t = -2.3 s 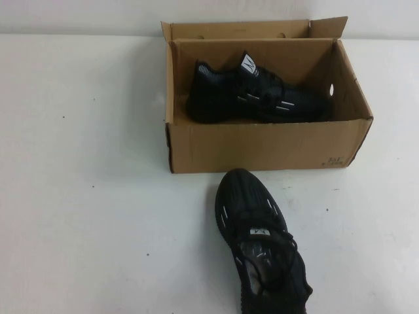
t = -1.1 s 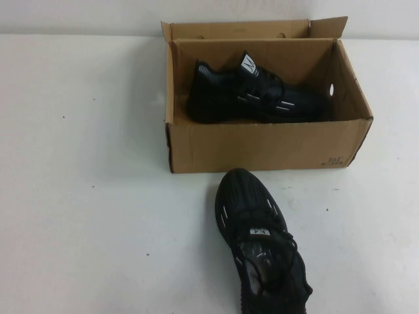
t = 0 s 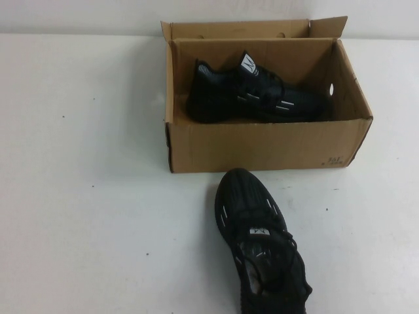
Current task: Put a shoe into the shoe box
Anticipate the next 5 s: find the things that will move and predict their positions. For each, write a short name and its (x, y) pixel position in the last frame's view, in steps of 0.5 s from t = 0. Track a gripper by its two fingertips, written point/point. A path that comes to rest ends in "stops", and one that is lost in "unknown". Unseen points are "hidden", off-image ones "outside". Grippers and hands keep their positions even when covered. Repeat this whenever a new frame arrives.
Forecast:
black sneaker: (262, 247) (262, 247) (262, 247) (262, 247) (262, 247) (262, 247) (262, 249) (225, 244) (181, 232) (155, 205) (156, 209)
robot's left gripper: outside outside outside outside outside outside outside outside (2, 259)/(21, 274) (49, 212)/(92, 254) (92, 206)/(121, 241)
robot's right gripper: outside outside outside (410, 162)/(410, 162) (263, 225)/(269, 199) (247, 246)/(251, 216) (246, 240)/(248, 229) (241, 223)/(242, 220) (183, 178)/(184, 176) (163, 149)/(164, 148) (152, 150)/(154, 149)

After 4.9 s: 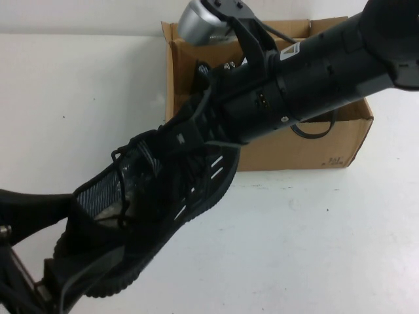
black sneaker: (148, 206) (179, 220) (162, 206) (125, 146) (162, 166) (198, 186) (211, 192) (207, 188) (217, 200) (261, 189) (278, 215)
robot's left gripper: (81, 204)/(116, 244) (123, 234)/(125, 237) (104, 182)/(106, 184) (53, 135)/(56, 135) (59, 120)/(62, 120) (125, 144)/(127, 145) (159, 173)/(161, 174) (162, 173)/(163, 173) (183, 182)/(200, 191) (181, 189)/(205, 189) (119, 171)/(125, 151)
robot's right gripper: (154, 147)/(155, 147) (152, 157)/(155, 156) (134, 131)/(158, 132) (148, 89)/(174, 96) (110, 7)/(132, 33) (202, 83)/(226, 78) (217, 137)/(241, 124) (204, 166)/(239, 147) (231, 145)/(232, 144) (254, 116)/(254, 115) (238, 161)/(237, 160)

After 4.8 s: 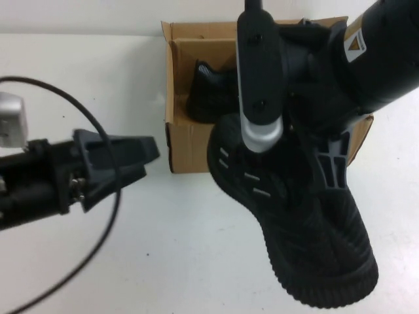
black sneaker: (291, 208) (259, 225) (253, 226) (254, 222) (244, 213) (224, 197) (210, 183) (196, 168) (195, 166) (191, 163) (193, 150)
robot's left gripper: (142, 163)/(153, 149) (132, 192)/(139, 171) (183, 175)/(191, 150) (196, 156)/(199, 149) (186, 151)/(190, 145) (155, 139)/(161, 133) (137, 123)/(143, 117) (131, 122)/(137, 115) (129, 120)/(136, 114) (124, 119)/(131, 113) (127, 103)/(134, 96)
robot's right gripper: (261, 145)/(261, 144) (221, 170)/(221, 169) (219, 172)/(219, 171) (218, 175)/(218, 173) (228, 187)/(249, 135) (257, 95)/(307, 108) (215, 90)/(238, 139) (200, 82)/(215, 134) (202, 65)/(218, 118) (198, 70)/(215, 124) (201, 64)/(217, 118)

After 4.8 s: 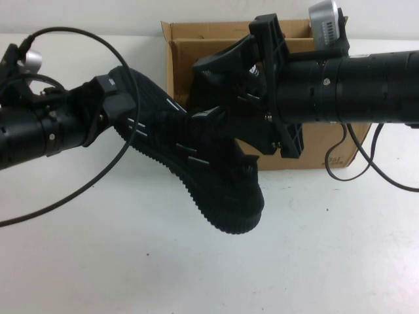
black sneaker: (191, 150) (197, 150) (198, 145) (201, 138) (208, 129) (237, 101) (255, 83) (264, 92) (264, 103) (266, 112) (269, 119)
robot's left gripper: (124, 106)/(130, 99) (131, 104)/(138, 97) (131, 104)/(138, 97) (134, 101)/(140, 95) (132, 109)/(159, 90) (92, 90)/(114, 70) (90, 103)/(91, 103) stops
robot's right gripper: (198, 68)/(215, 122) (198, 75)/(213, 125) (193, 82)/(203, 118) (197, 100)/(197, 101) (203, 97)/(204, 98) (243, 76)/(243, 77) (261, 26)/(262, 27) (270, 58)/(270, 59) (260, 84)/(260, 85) (256, 84)/(269, 94) (261, 84)/(276, 94)

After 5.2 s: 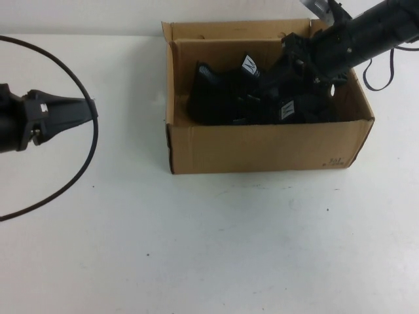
robot's left gripper: (94, 108)/(95, 108) (67, 84)/(67, 84) outside (36, 99)/(37, 100) (59, 119)/(60, 120) (59, 119)/(60, 120) outside outside outside stops
robot's right gripper: (264, 85)/(278, 93) outside outside outside outside outside outside outside outside outside outside

